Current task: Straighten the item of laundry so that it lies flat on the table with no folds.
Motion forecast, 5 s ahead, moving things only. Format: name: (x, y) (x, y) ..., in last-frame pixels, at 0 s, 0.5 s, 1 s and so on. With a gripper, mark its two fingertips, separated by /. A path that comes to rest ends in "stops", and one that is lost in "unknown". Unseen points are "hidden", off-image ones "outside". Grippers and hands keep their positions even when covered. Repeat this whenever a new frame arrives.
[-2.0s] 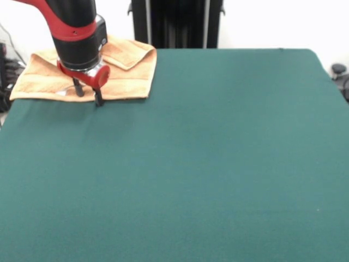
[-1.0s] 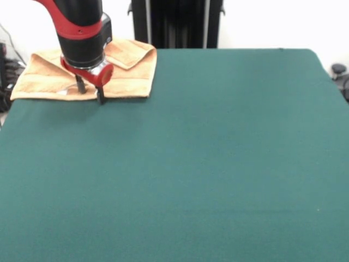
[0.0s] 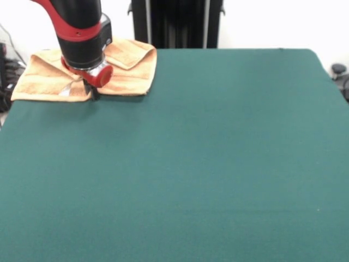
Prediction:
orange towel: (88, 71) (88, 71) (88, 71) (88, 72) (88, 72) (88, 72) (88, 73) (90, 77) (102, 86) (109, 91) (111, 93)
gripper: (97, 103)/(93, 100) (94, 102)/(94, 102) (94, 102)/(94, 102) (94, 102)/(94, 102) (94, 102)/(94, 102) (94, 104)/(94, 104) (95, 105)/(95, 105) (99, 106)/(99, 106) (116, 114)/(116, 114) (127, 119)/(127, 119) (129, 122)/(129, 122)

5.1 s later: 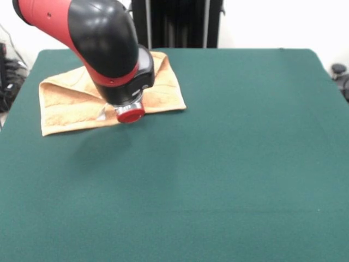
orange towel: (112, 94) (115, 97) (119, 100) (124, 106) (129, 112) (139, 121) (151, 135) (162, 150) (169, 159) (172, 162) (175, 163)
gripper: (130, 123)/(130, 123) (131, 125)/(131, 125) (134, 130)/(134, 130) (138, 138)/(138, 138) (141, 143)/(141, 143) (151, 154)/(151, 154) (164, 170)/(164, 170) (176, 191)/(176, 191) (184, 203)/(184, 203) (189, 206)/(189, 206) (195, 222)/(197, 200)

